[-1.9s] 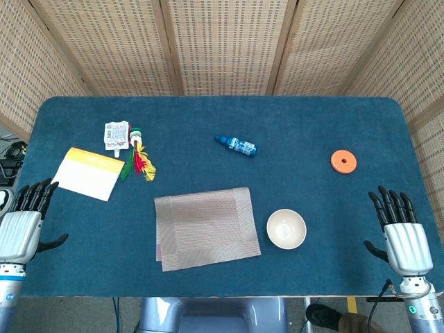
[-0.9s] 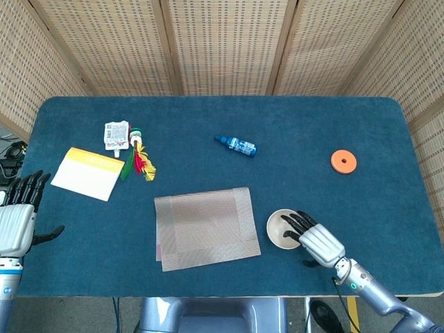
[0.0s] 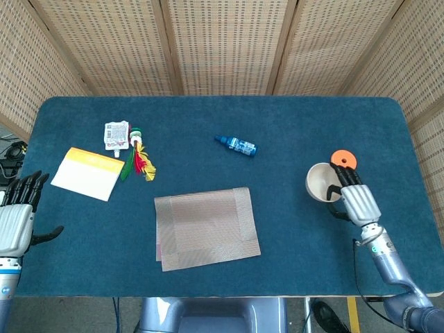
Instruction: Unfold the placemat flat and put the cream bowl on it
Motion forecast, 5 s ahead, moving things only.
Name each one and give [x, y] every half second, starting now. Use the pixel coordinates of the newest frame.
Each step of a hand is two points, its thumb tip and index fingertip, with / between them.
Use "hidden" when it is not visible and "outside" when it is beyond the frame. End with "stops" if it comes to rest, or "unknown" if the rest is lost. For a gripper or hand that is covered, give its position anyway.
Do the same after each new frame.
cream bowl: [325, 182] [354, 195] [361, 198] stops
left robot hand: [63, 227]/[49, 174] [65, 230]/[53, 178] [96, 239]/[100, 189] [141, 265]/[166, 236] [151, 271]/[183, 249] [159, 269]/[189, 250] [169, 266]/[194, 250] [173, 264]/[190, 253] [174, 262]/[185, 257] [169, 262]/[177, 257] [167, 262]/[173, 257]
right robot hand: [330, 206]/[328, 198] [356, 219]/[354, 200] [365, 225]/[370, 182] [367, 234]/[375, 186] [370, 235]/[380, 188] [372, 235]/[383, 187] [373, 234]/[384, 187] stops

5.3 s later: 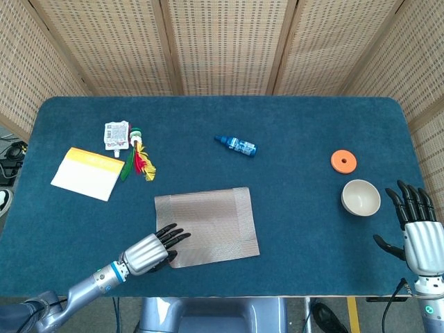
beige woven placemat: [206, 228] [206, 224] [203, 215] [204, 205] [203, 200] [203, 199] [203, 199] [203, 199] [203, 199] [202, 198] [207, 206]
left robot hand: [169, 261]/[174, 257] [177, 226]/[181, 221] [158, 172]/[164, 160] [127, 145]/[126, 130] [105, 154]/[86, 110] [80, 188]/[60, 137] [62, 217]/[46, 165] [65, 218]/[51, 166] [66, 219]/[52, 166] [69, 220]/[56, 167] [71, 221]/[59, 168]
right robot hand: [375, 236]/[386, 189] [374, 236]/[385, 190] [371, 237]/[381, 190] [369, 237]/[377, 192] [352, 244]/[349, 200] [316, 250]/[301, 215] [281, 255]/[259, 228] [264, 258]/[239, 234] [251, 255]/[227, 234] [245, 247]/[225, 230] [242, 251]/[229, 240]

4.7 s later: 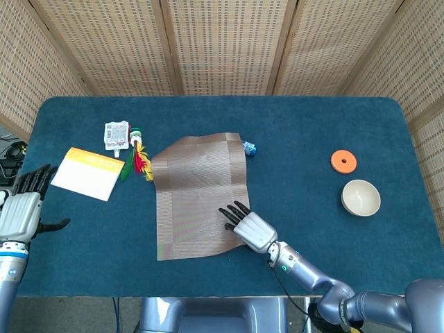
beige woven placemat: [201, 197] [210, 212] [238, 237] [263, 215] [272, 195] [273, 191] stops
left robot hand: [69, 220]/[57, 167] [72, 221]/[60, 168] [74, 223]/[65, 171] [75, 222]/[66, 171] [78, 223]/[70, 172] [95, 222]/[95, 173] [141, 225]/[152, 189] [182, 229]/[201, 205] [204, 231]/[224, 209] [209, 229]/[226, 208] [209, 220]/[225, 202]
right robot hand: [242, 243]/[225, 228] [242, 256]/[232, 248] [278, 263]/[268, 257] [285, 199]/[271, 188] [303, 165]/[291, 150] [341, 192]/[327, 154] [354, 220]/[351, 174] [358, 234]/[364, 186] [360, 233]/[368, 185] [361, 232]/[371, 184] [362, 232]/[372, 184]

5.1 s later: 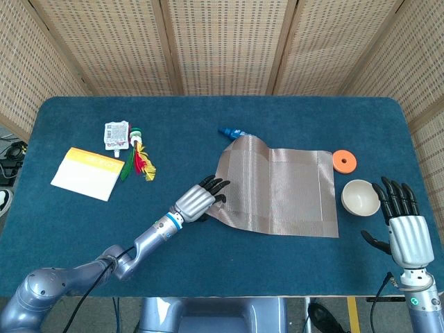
beige woven placemat: [274, 189] [273, 190] [265, 197] [241, 221] [224, 233] [218, 236] [213, 239] stops
left robot hand: [209, 218]/[225, 201] [213, 213]/[217, 210] [209, 225]/[213, 224] [189, 252]/[193, 252] [161, 260]/[165, 260] [155, 265]/[159, 264] [143, 274]/[165, 253] [127, 267]/[153, 225] [97, 231]/[100, 182] [83, 215]/[76, 163] [81, 215]/[74, 162]
right robot hand: [362, 232]/[373, 184] [362, 232]/[373, 184] [361, 233]/[372, 185] [361, 234]/[372, 185] [361, 234]/[372, 186] [361, 234]/[372, 186] [361, 234]/[372, 186] [361, 234]/[370, 187] [355, 232]/[356, 191] [357, 226]/[358, 200] [358, 218]/[360, 209]

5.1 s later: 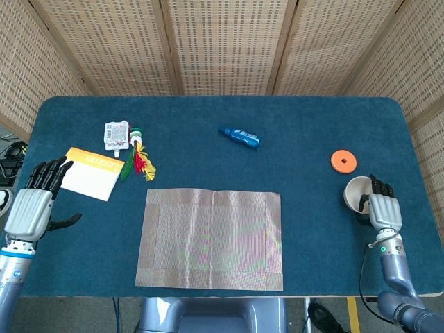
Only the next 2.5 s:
cream bowl: [363, 195] [312, 193] [257, 212] [225, 230] [217, 239] [218, 237]
left robot hand: [80, 214]/[73, 162] [83, 216]/[76, 163] [84, 216]/[78, 163] [86, 216]/[81, 164] [83, 217]/[76, 165] [73, 221]/[63, 169]
right robot hand: [358, 216]/[361, 211] [316, 217]/[315, 211] [267, 232]/[265, 226] [240, 248]/[229, 236] [244, 250]/[215, 221] [273, 226]/[245, 189]

